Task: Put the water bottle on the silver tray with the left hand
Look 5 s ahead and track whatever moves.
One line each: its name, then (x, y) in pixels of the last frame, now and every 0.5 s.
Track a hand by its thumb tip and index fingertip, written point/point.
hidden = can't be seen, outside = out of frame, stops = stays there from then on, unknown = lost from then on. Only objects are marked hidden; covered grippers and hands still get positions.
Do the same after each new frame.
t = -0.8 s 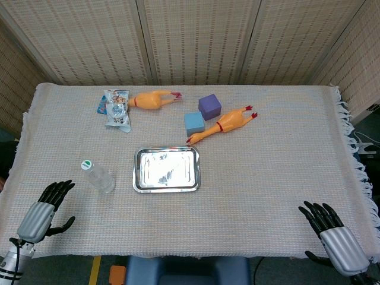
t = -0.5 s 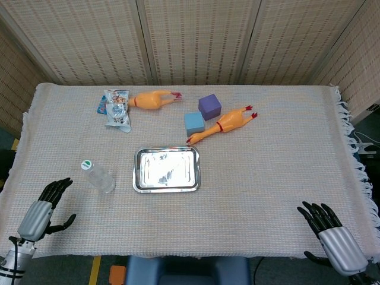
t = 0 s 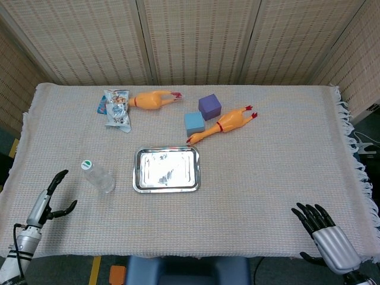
clear water bottle: (99, 177) (99, 177) (102, 176) (102, 176) (95, 170) (97, 169) (106, 171) (105, 177) (73, 167) (103, 185) (113, 174)
left robot hand: (77, 201)/(67, 171) (92, 193)/(80, 165) (105, 188)/(96, 160) (108, 186)/(104, 162) (103, 179)/(101, 159) (107, 178)/(105, 158) (115, 181)/(114, 160) (113, 186)/(113, 166) (83, 175)/(79, 155) (111, 195)/(113, 175) (120, 182)/(121, 163)
right robot hand: (300, 254)/(292, 209) (299, 254)/(291, 209) (300, 253)/(290, 209) (299, 254)/(290, 210) (299, 255)/(289, 210) (298, 256)/(287, 212) stops

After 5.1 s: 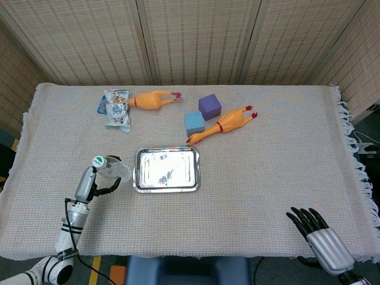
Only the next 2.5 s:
clear water bottle: (113, 169) (142, 171) (152, 171) (155, 171) (154, 171) (152, 170)
left robot hand: (120, 178)/(120, 159) (148, 179)/(148, 159) (157, 180)/(156, 154) (160, 182)/(156, 153) (151, 183)/(147, 152) (144, 182)/(141, 152)

